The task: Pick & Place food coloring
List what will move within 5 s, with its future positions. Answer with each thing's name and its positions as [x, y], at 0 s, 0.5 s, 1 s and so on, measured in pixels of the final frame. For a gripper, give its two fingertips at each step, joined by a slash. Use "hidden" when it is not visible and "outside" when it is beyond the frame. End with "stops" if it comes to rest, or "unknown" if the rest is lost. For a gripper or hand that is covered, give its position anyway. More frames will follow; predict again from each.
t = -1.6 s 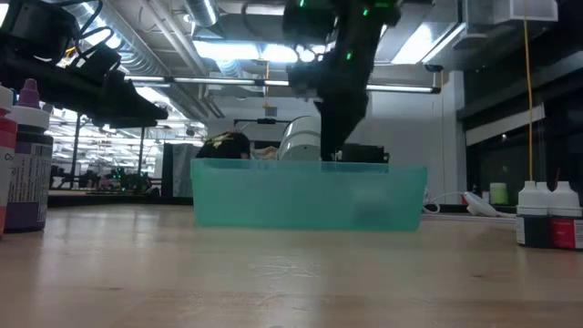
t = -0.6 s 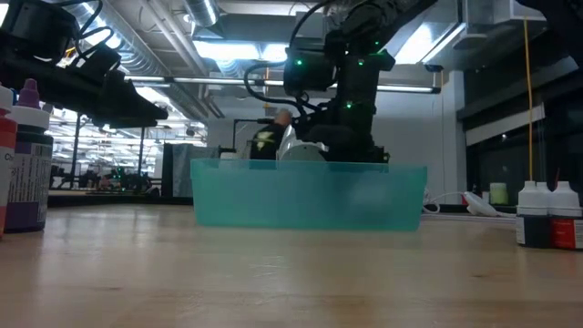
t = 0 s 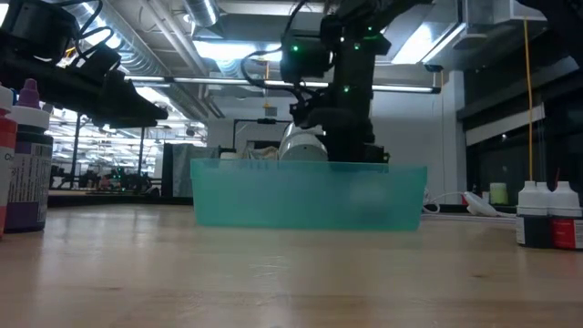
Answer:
small black food coloring bottle: [533, 215] [533, 215] [533, 215] [533, 215] [533, 215] [533, 215] [533, 215] [533, 215] [518, 184] [494, 132] [425, 137]
robot's right gripper: [335, 192]/[343, 191] [305, 137]/[321, 144] [386, 57]/[375, 83] [555, 119]/[496, 132] [557, 189]/[497, 188] [535, 228]/[484, 218] [527, 226]/[491, 219] [547, 240]/[509, 233] [539, 239]/[515, 234] [515, 181]/[501, 182] [377, 97]/[375, 101]

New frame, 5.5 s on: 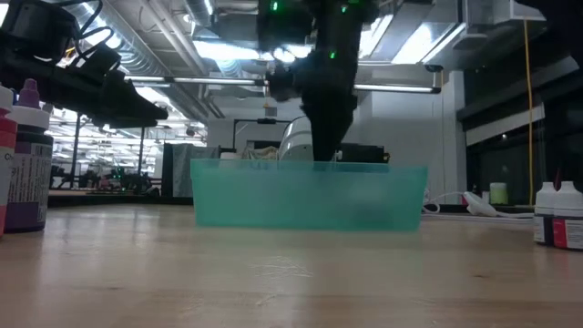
small black food coloring bottle: [324, 181] [342, 196] [347, 201] stops
small dark blue food coloring bottle: [548, 215] [548, 215] [548, 215] [548, 215] [548, 215] [548, 215] [548, 215] [545, 215] [540, 215] [535, 215] [488, 157]
robot's right gripper: [317, 172]/[319, 172] [339, 202]/[341, 202] [340, 207]/[344, 207] [337, 187]/[342, 189] [339, 115]/[349, 126] [435, 107]/[460, 123] [496, 165]/[533, 173] [505, 215]/[551, 220] [519, 223]/[558, 229] [523, 224]/[539, 226] [518, 191]/[526, 193]

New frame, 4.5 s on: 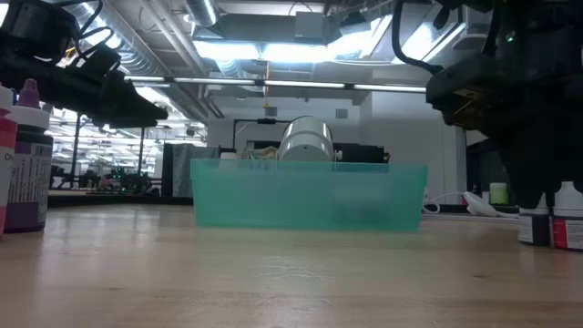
small dark blue food coloring bottle: [535, 215] [488, 157] [442, 98] [414, 140] [386, 182] [375, 201] stops
robot's right gripper: [523, 224]/[539, 226] [518, 191]/[526, 193] [442, 101]/[446, 106] [384, 149]/[388, 151] [373, 185]/[377, 185] [373, 199]/[377, 199] [371, 199]/[378, 198] [373, 157]/[382, 161] [434, 78]/[427, 93] [575, 125]/[507, 135] outside/[527, 205]

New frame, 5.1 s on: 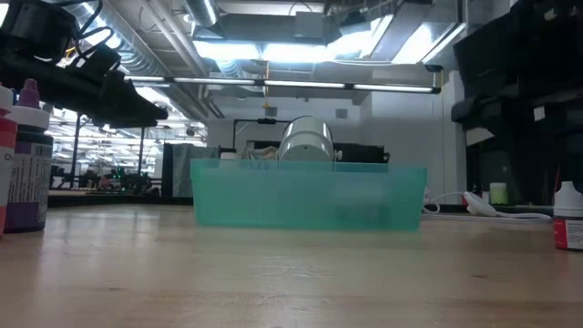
small red food coloring bottle: [569, 217] [569, 217] [563, 206] [509, 149] [363, 121] [347, 184] [356, 200] [361, 202] stops
robot's right gripper: outside/[528, 215] outside/[536, 221] [572, 226]/[554, 223] [516, 129]/[504, 132] [362, 118]/[359, 120] [344, 170]/[343, 170] [340, 199]/[339, 198] [346, 200]/[344, 198] [325, 140]/[327, 144] [355, 118]/[362, 117] [379, 73]/[396, 77]

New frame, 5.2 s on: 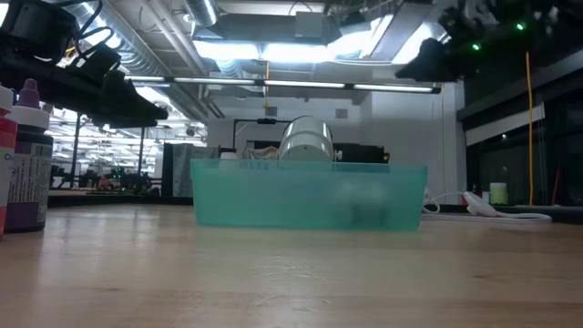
robot's left gripper: [158, 125]/[168, 119] [158, 125]/[168, 119] [158, 125]/[168, 119] [158, 125]/[168, 119] [158, 125]/[168, 119] [158, 125]/[168, 119] [155, 100]/[169, 90] [161, 39]/[178, 22] [161, 34]/[185, 17] [170, 66]/[185, 49] [92, 84]/[114, 75]
robot's right gripper: [400, 80]/[420, 83] [427, 119]/[444, 127] [439, 138]/[459, 148] [442, 151]/[463, 158] stops

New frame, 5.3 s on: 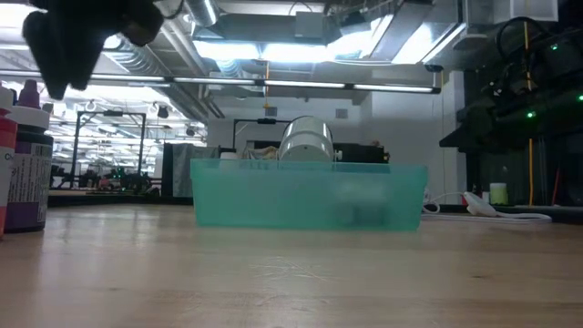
large purple food coloring bottle: [25, 160] [25, 160] [25, 160] [25, 160] [25, 160] [24, 160] [21, 159] [17, 160] stops
large dark food coloring bottle: hidden hidden hidden hidden hidden hidden hidden hidden hidden [52, 122] [150, 102]
robot's left gripper: [58, 100]/[77, 94] [37, 123]/[46, 121] [42, 123]/[53, 122] [41, 123]/[58, 123] [17, 121]/[53, 123] [6, 130]/[45, 134] outside/[24, 152] outside/[30, 150] outside/[20, 141] [61, 102]/[73, 103] [157, 86]/[162, 84]

